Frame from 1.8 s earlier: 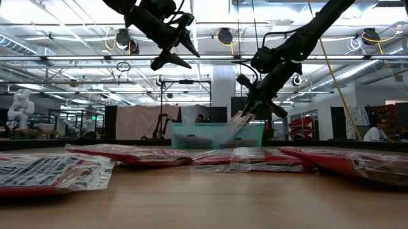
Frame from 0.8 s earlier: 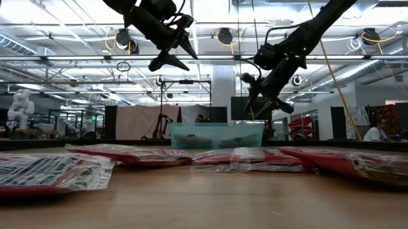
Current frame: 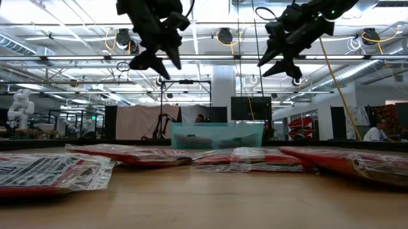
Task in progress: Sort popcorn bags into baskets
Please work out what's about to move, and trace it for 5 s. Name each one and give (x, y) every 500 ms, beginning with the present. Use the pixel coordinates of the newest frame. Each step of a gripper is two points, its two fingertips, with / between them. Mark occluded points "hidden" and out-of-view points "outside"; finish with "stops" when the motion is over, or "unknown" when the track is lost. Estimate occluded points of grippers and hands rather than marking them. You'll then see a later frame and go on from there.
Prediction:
red popcorn bag: (133, 155) (133, 155) (133, 155) (146, 152) (162, 149) (190, 117) (210, 81) (219, 43) (223, 35) (229, 34) (235, 33)
robot's left gripper: (168, 79)/(179, 69) (121, 92)/(137, 83) (65, 116)/(92, 107) (73, 157)/(89, 150) (109, 152)/(109, 152) (168, 88)/(168, 88) (198, 42)/(198, 42) (203, 9)/(203, 9) (197, 22)/(198, 19) (192, 34)/(197, 21) (217, 39)/(223, 14)
robot's right gripper: (259, 67)/(263, 75) (270, 50)/(273, 60) (276, 43)/(278, 54) (277, 41)/(278, 53) (275, 41)/(277, 53) (262, 34)/(264, 46) (245, 45)/(247, 58) (226, 32)/(227, 46) (222, 32)/(222, 32) (230, 30)/(230, 30) (239, 27)/(239, 28)

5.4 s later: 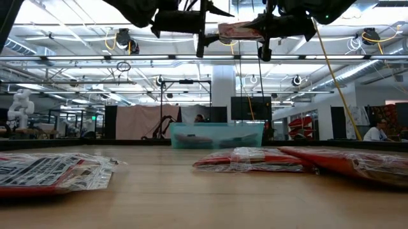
red popcorn bag: (240, 32) (236, 34) (208, 58) (193, 88) (194, 102) (195, 115) (194, 122) (193, 129) (191, 132) (189, 133) (187, 135)
teal plastic basket: (217, 135) (217, 135) (217, 135) (217, 135) (217, 135) (217, 135) (217, 135) (217, 135) (214, 135) (211, 135) (208, 135)
robot's left gripper: (232, 35)/(235, 17) (231, 33)/(231, 31) (210, 55)/(211, 54) (191, 89)/(192, 88) (187, 108)/(188, 107) (196, 113)/(197, 112) (194, 119)/(195, 117) (186, 127)/(192, 121) (181, 129)/(192, 119) (178, 105)/(186, 99) (178, 91)/(181, 89)
robot's right gripper: (238, 30)/(238, 31) (236, 36)/(236, 37) (238, 44)/(241, 56) (241, 54)/(245, 65) (241, 54)/(245, 65) (242, 54)/(246, 65) (244, 54)/(247, 65) (244, 54)/(247, 65) (244, 54)/(247, 65) (244, 54)/(247, 65) (248, 54)/(252, 66)

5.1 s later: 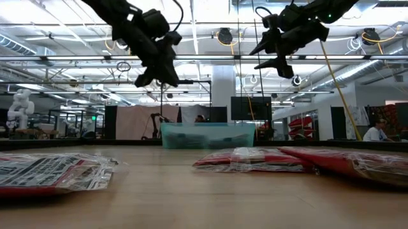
red popcorn bag: (19, 161) (19, 161) (19, 161) (19, 161) (19, 161) (26, 158) (59, 145) (130, 130) (169, 119) (186, 107) (222, 77)
robot's left gripper: (177, 87)/(179, 84) (146, 99)/(149, 96) (63, 122)/(66, 111) (12, 123)/outside (11, 150)/outside outside (76, 132)/(76, 132) (144, 106)/(144, 106) (167, 93)/(167, 93) (177, 87)/(177, 87) (182, 54)/(186, 48)
robot's right gripper: (250, 55)/(255, 67) (265, 54)/(270, 67) (283, 49)/(288, 63) (287, 44)/(290, 60) (288, 43)/(289, 59) (287, 43)/(288, 59) (276, 43)/(278, 57) (244, 49)/(247, 65) (206, 81)/(209, 101) (199, 88)/(200, 94) (234, 62)/(234, 62)

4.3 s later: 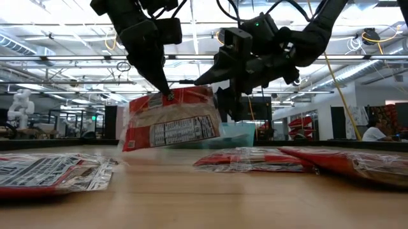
red popcorn bag: (171, 119) (208, 89) (236, 60) (245, 49) (244, 47) (240, 38) (234, 35) (224, 34) (221, 22) (228, 10) (227, 13)
robot's left gripper: (168, 93)/(168, 93) (181, 67)/(183, 63) (187, 39)/(191, 32) (182, 31)/(191, 16) (202, 48)/(214, 26) (222, 52)/(230, 33) (228, 34)/(228, 33) (214, 40)/(214, 39) (213, 18)/(213, 17) (224, 8)/(224, 6) (220, 12)/(220, 10)
robot's right gripper: (198, 86)/(199, 103) (217, 76)/(218, 78) (249, 36)/(249, 36) (259, 39)/(259, 39) (255, 41)/(255, 40) (255, 31)/(255, 30) (253, 31)/(253, 29) (258, 40)/(259, 36) (253, 23)/(257, 33) (249, 11)/(251, 23) (258, 3)/(260, 16)

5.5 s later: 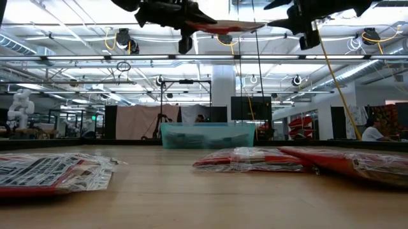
red popcorn bag: (224, 27) (234, 26) (238, 28) (233, 41) (226, 58) (226, 81) (228, 107) (229, 120) (230, 124) (232, 128) (230, 133)
robot's left gripper: (215, 24)/(216, 22) (227, 25)/(227, 22) (226, 29)/(226, 26) (220, 37)/(222, 23) (200, 40)/(205, 22) (192, 41)/(199, 25) (194, 41)/(200, 24) (194, 41)/(200, 25) (194, 41)/(200, 25) (191, 46)/(198, 30) (189, 49)/(196, 32)
robot's right gripper: (264, 10)/(267, 24) (249, 10)/(251, 24) (240, 22)/(241, 27) (237, 38)/(237, 38) (234, 52)/(234, 52) (228, 89)/(228, 89) (231, 109)/(231, 109) (235, 116)/(235, 116) (238, 120)/(238, 120) (238, 120)/(243, 126) (245, 108)/(252, 115)

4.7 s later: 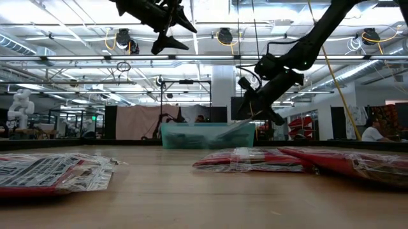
robot's left gripper: (189, 49)/(196, 33) (189, 49)/(197, 32) (191, 47)/(198, 30) (195, 43)/(203, 25) (195, 44)/(204, 26) (196, 43)/(205, 25) (177, 57)/(186, 38) (120, 31)/outside outside outside outside
robot's right gripper: (237, 116)/(244, 123) (236, 93)/(240, 97) (235, 104)/(235, 104) (242, 121)/(242, 121) (244, 130)/(244, 130) (244, 130)/(244, 130) (250, 83)/(250, 83) (266, 54)/(266, 54) (299, 49)/(299, 49) (313, 35)/(313, 35) (308, 36)/(308, 36)

